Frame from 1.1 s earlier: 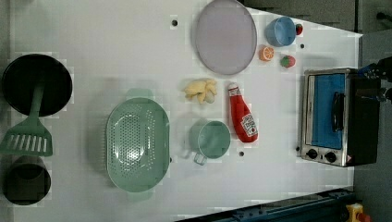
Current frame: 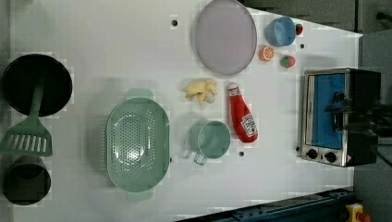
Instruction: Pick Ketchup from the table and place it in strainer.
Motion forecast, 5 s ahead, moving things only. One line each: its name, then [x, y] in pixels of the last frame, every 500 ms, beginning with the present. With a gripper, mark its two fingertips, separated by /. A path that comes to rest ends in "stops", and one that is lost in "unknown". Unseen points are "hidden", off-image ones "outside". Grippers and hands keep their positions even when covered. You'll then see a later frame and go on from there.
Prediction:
red ketchup bottle: [243, 116] [243, 116] [243, 116] [243, 115] [243, 115] [252, 113] [265, 111] [233, 123] [198, 135] [163, 148] [141, 147]
black robot gripper: [326, 109]/[326, 106] [283, 122]/[282, 122] [267, 125]/[267, 125] [251, 127]/[253, 126] [235, 128]/[239, 127] [240, 128]/[243, 127] [253, 128]/[256, 127] [219, 140]/[222, 139] [180, 154]/[185, 152] [142, 168]/[148, 165] [130, 165]/[137, 162]

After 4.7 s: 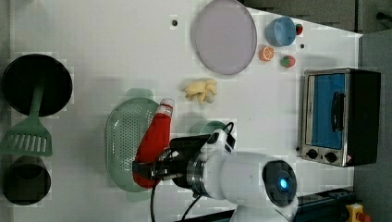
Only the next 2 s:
red ketchup bottle: [153, 147] [133, 148] stops
black robot gripper: [133, 167]/[139, 165] [130, 161]/[136, 158] [169, 131]/[173, 131] [271, 109]/[272, 109] [341, 94]/[339, 94]

